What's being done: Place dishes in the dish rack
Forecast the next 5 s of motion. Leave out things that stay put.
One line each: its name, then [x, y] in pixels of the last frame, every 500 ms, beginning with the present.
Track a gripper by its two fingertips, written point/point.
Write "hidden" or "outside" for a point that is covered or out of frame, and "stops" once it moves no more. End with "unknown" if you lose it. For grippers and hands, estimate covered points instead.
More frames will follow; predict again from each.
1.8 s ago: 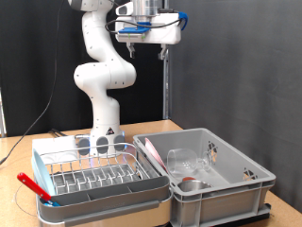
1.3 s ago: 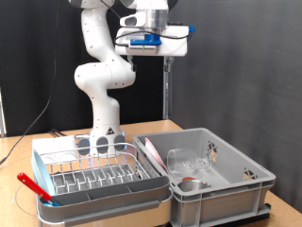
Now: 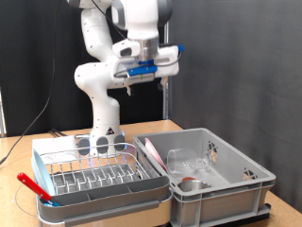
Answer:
pink plate: [157, 160] [157, 160] [157, 160] [157, 160] [157, 160] [159, 159] [162, 156] [174, 136] [166, 119] [148, 113] [123, 108]
robot gripper: [131, 96]/[160, 90] [131, 114]/[159, 109] [130, 132]/[157, 128] [133, 141]/[156, 138] [139, 144]/[154, 142] [146, 145]/[150, 144] [150, 141]/[154, 140] [159, 121]/[163, 119] [153, 103]/[157, 101] [135, 94]/[139, 93] [112, 86]/[115, 85]

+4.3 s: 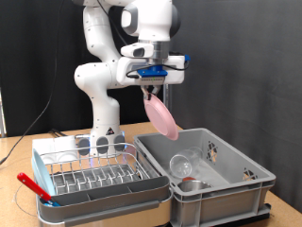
pink plate: [161, 116] [128, 109] [116, 106] [80, 101] [56, 113] [39, 126] [47, 144] [52, 156] [56, 165] [56, 169] [56, 171]
robot gripper: [148, 99]/[151, 97] [117, 87]/[120, 87] [104, 83]/[108, 83] [70, 76]/[75, 76] [47, 89]/[52, 89] [30, 104]/[35, 104] [38, 122]/[43, 122] [43, 134]/[48, 134] [46, 144]/[52, 144] [46, 148]/[54, 148] [46, 151]/[56, 151]

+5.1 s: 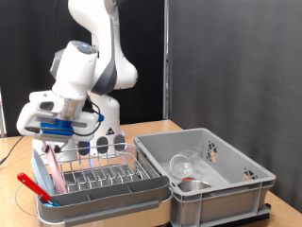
robot gripper: [46, 151]/[57, 151] [38, 155]/[67, 156] [42, 139]/[76, 138] [44, 127]/[79, 126] [84, 131]/[118, 126] [118, 132]/[148, 122] [147, 131]/[169, 120] [165, 131]/[184, 122] [173, 132]/[190, 122] [182, 133]/[196, 122] [186, 149]/[198, 136]

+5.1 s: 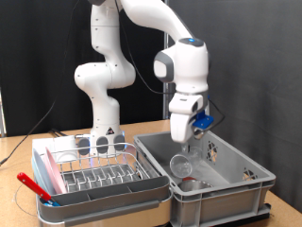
small steel pot: [194, 194] [194, 194] [194, 194] [194, 194] [195, 196] [198, 188] [202, 173] [200, 149] [185, 143] [157, 129] [128, 115]
robot gripper: [186, 153]/[198, 140] [188, 176]/[199, 161] [190, 193]/[201, 178] [191, 198]/[201, 182] [194, 194]/[199, 187] [197, 183]/[199, 179] [200, 167]/[202, 163] [197, 140]/[199, 136] [184, 134]/[185, 131] [154, 121]/[156, 118] [125, 108]/[127, 105]

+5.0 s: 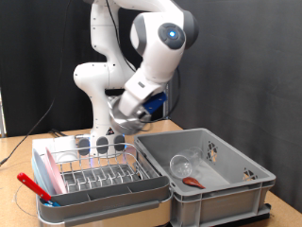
small steel pot: [128, 115] [118, 114] [107, 112] [102, 119] [102, 132] [102, 146] [107, 158] stops
robot gripper: [125, 108]/[127, 105] [114, 106]/[116, 104] [103, 105]/[105, 102] [97, 112]/[101, 109] [96, 125]/[101, 122] [95, 139]/[101, 134] [91, 146]/[109, 132] [98, 140]/[115, 123] [104, 119]/[120, 104] [105, 119]/[119, 104] [109, 123]/[118, 108]

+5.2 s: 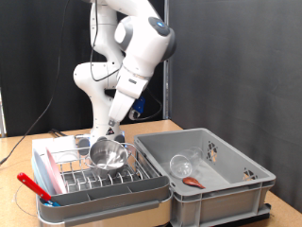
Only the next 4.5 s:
robot gripper: [111, 125]/[118, 111] [114, 125]/[116, 114] [113, 129]/[110, 116] [111, 134]/[105, 120] [109, 142]/[103, 127] [107, 150]/[102, 135] [108, 153]/[102, 138] [108, 154]/[103, 140] [108, 154]/[104, 140] [109, 147]/[106, 136]

